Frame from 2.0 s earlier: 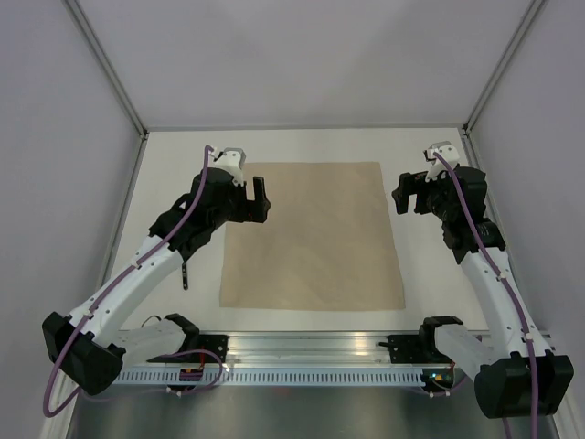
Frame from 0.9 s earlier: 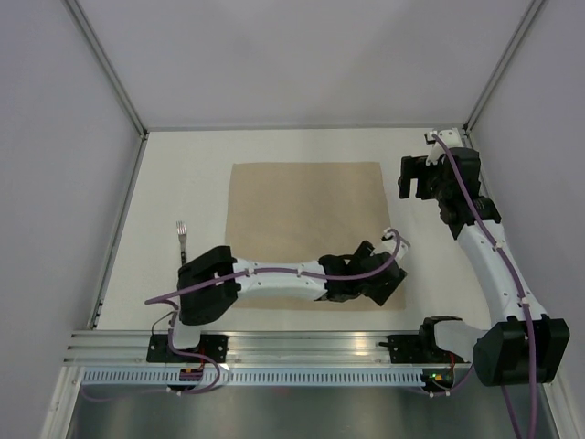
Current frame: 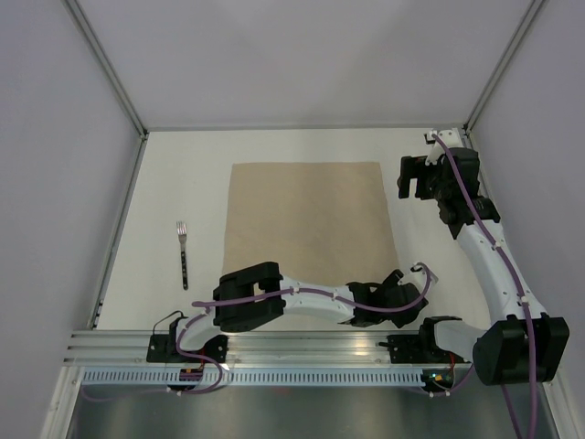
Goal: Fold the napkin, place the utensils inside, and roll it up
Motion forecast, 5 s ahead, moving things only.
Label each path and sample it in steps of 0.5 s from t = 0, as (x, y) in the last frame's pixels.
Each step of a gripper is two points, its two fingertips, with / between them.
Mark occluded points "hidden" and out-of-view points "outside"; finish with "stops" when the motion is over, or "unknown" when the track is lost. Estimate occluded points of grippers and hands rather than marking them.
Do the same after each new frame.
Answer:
beige cloth napkin: (311, 237) (312, 237) (315, 240) (311, 239) (297, 231) (286, 224) (284, 221) (283, 217) stops
robot's left gripper: (394, 294)/(408, 310) (396, 297)/(404, 308) (402, 303)/(402, 303) (388, 274)/(388, 274) (323, 210)/(323, 210) (280, 186)/(280, 186) (265, 172)/(265, 172) (267, 163)/(267, 163) (262, 162)/(262, 162) (260, 157)/(260, 157) (258, 160)/(258, 160)

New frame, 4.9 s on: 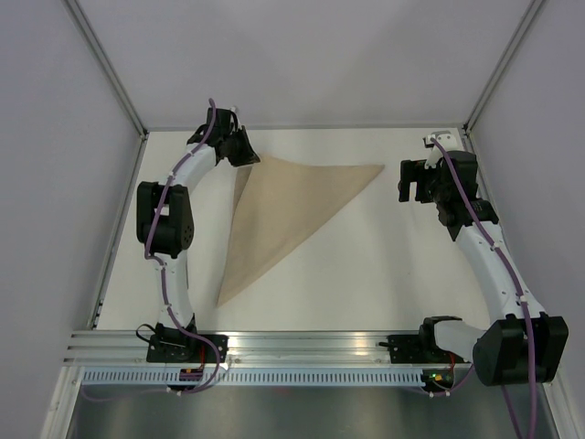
black-handled fork: (184, 255) (184, 255) (184, 255) (184, 255) (184, 255) (186, 245) (188, 234) (212, 178) (276, 211) (299, 224) (304, 229)
robot's left gripper: (258, 160)/(258, 160) (256, 162)/(256, 162) (236, 164)/(247, 159) (197, 185)/(214, 175) (168, 250)/(186, 237) (178, 256)/(190, 248) (186, 236)/(186, 236) (214, 175)/(214, 175) (290, 209)/(290, 209) (307, 222)/(307, 222) (310, 226)/(310, 226)
robot's right gripper: (401, 184)/(433, 181) (400, 185)/(433, 181) (400, 185)/(432, 181) (394, 191)/(425, 185) (388, 196)/(417, 190) stops

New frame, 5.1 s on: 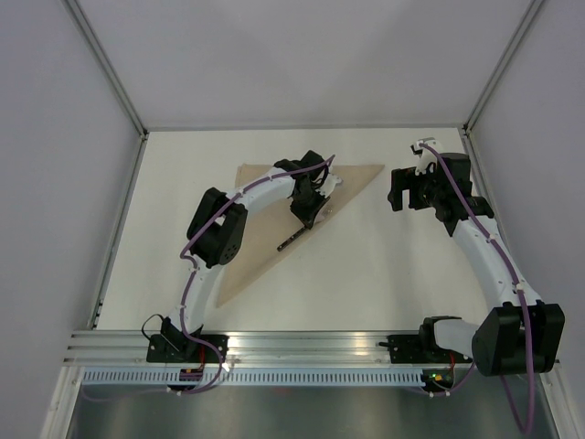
beige cloth napkin: (281, 217) (281, 217) (281, 217) (281, 217) (281, 217) (281, 217) (281, 217) (281, 216) (286, 209) (292, 203) (297, 200)
robot's left gripper: (310, 227)/(310, 227) (307, 224)/(314, 230) (304, 194)/(318, 202) (188, 164)/(210, 164) (180, 197)/(200, 195) (180, 198)/(200, 195) (183, 201)/(203, 199) (183, 201)/(203, 199) (194, 197)/(213, 195) (213, 188)/(232, 187) (227, 186)/(245, 185)
robot's right gripper: (390, 196)/(419, 190) (390, 196)/(419, 189) (382, 197)/(410, 189) (270, 243)/(282, 221) (229, 304)/(233, 285) (225, 307)/(228, 288) (224, 298)/(225, 291) (223, 293)/(224, 290) (242, 239)/(242, 239) (292, 203)/(292, 203) (321, 200)/(321, 200)

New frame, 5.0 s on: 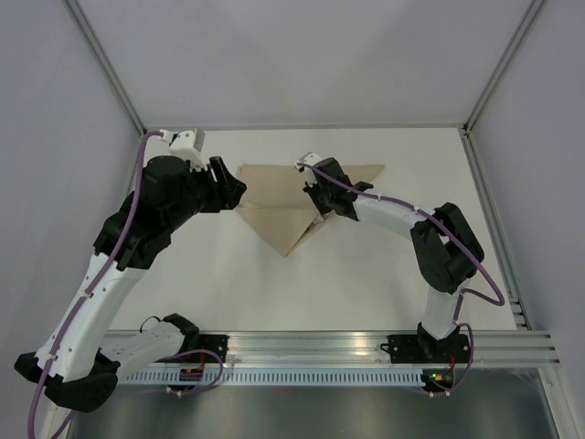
robot's left gripper: (226, 186)/(244, 185) (241, 190)/(259, 189) (248, 193)/(265, 193) (252, 195)/(269, 194) stops
robot's right gripper: (320, 201)/(320, 201) (328, 201)/(328, 201) (328, 202)/(337, 196) (359, 159)/(374, 156) (374, 171)/(387, 174) (374, 167)/(383, 171) (377, 170)/(377, 170) (359, 152)/(359, 152) (306, 201)/(306, 201) (291, 219)/(291, 219) (290, 233)/(290, 233)

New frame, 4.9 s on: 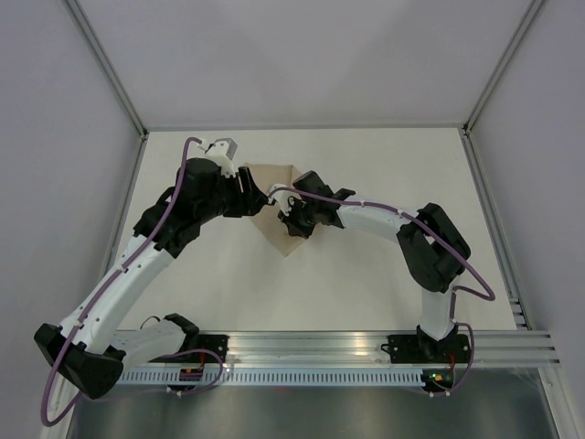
beige cloth napkin: (287, 206) (287, 206) (287, 206) (287, 206) (287, 206) (287, 206) (289, 206) (290, 207) (297, 210) stops
robot's left gripper: (250, 198)/(267, 198) (250, 198)/(267, 198) (249, 198)/(267, 198) (249, 196)/(268, 196) (251, 189)/(269, 188) (239, 216)/(239, 216) (242, 220)/(242, 220) (249, 206)/(249, 206) (269, 200)/(269, 200) (269, 198)/(273, 197) (243, 164)/(253, 161)
robot's right gripper: (290, 233)/(290, 233) (291, 238)/(291, 238) (290, 246)/(291, 243) (281, 241)/(284, 233) (330, 193)/(336, 189) (333, 188)/(338, 184) (333, 194)/(338, 190) (334, 211)/(338, 207) (335, 234)/(339, 230) (348, 231)/(353, 226) (331, 217)/(341, 201)

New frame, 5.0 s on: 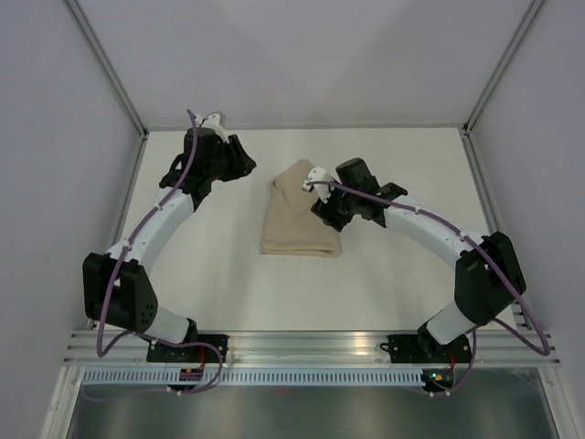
beige cloth napkin: (301, 211) (301, 211) (301, 211) (301, 211) (300, 211) (302, 213) (315, 228) (327, 234) (330, 234) stops
robot's left gripper: (243, 166)/(254, 163) (229, 176)/(242, 174) (229, 179)/(242, 177) (230, 181)/(244, 179) (234, 183)/(248, 182) (251, 189)/(264, 190) (262, 204)/(274, 210) (294, 233)/(306, 247) (311, 254)/(317, 271) (321, 258)/(326, 277) (322, 263)/(325, 277)
robot's right gripper: (325, 222)/(333, 205) (307, 249)/(310, 230) (302, 257)/(304, 239) (301, 254)/(302, 240) (299, 250)/(299, 245) (302, 250)/(302, 247) (316, 264)/(316, 261) (324, 273)/(324, 271) (326, 273)/(326, 272) stops

